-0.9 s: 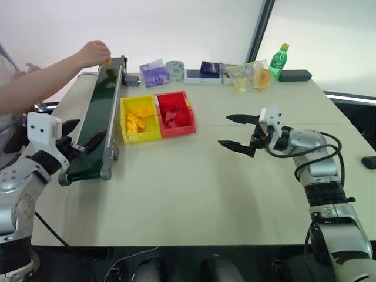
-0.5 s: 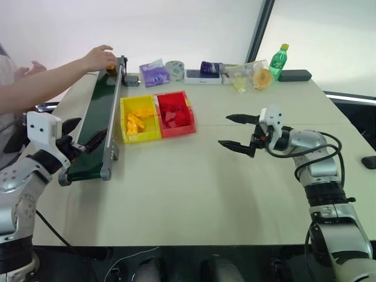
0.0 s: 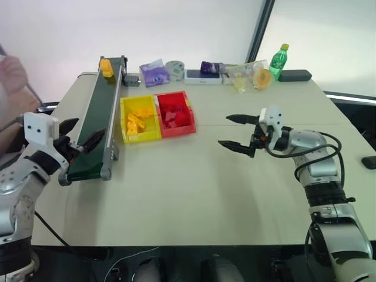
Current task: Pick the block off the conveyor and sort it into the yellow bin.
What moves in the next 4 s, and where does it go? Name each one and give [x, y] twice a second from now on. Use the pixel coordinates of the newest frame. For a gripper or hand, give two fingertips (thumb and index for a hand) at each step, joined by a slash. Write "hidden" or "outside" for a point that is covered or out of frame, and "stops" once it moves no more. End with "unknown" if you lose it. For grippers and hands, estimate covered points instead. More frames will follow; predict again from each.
yellow toy block: [106, 68] [103, 76] [101, 85] [99, 95] [97, 106] [94, 118] [91, 130] [108, 106] [135, 116]
left gripper: [79, 119]/[106, 129] [52, 126]/[84, 130] [54, 127]/[86, 132] [55, 129]/[87, 133] [56, 125]/[88, 127] [67, 125]/[93, 127] [78, 125]/[99, 126] [99, 100]/[117, 100] [119, 97]/[139, 97]
right gripper: [226, 117]/[218, 141] [225, 118]/[217, 142] [222, 117]/[215, 142] [218, 117]/[213, 142] [214, 118]/[210, 142] [216, 117]/[210, 142] [217, 117]/[210, 141] [218, 116]/[211, 141] [221, 119]/[213, 143]
hand on the right: [13, 66]/[21, 69] outside outside outside outside outside [31, 133]/[35, 135] stops

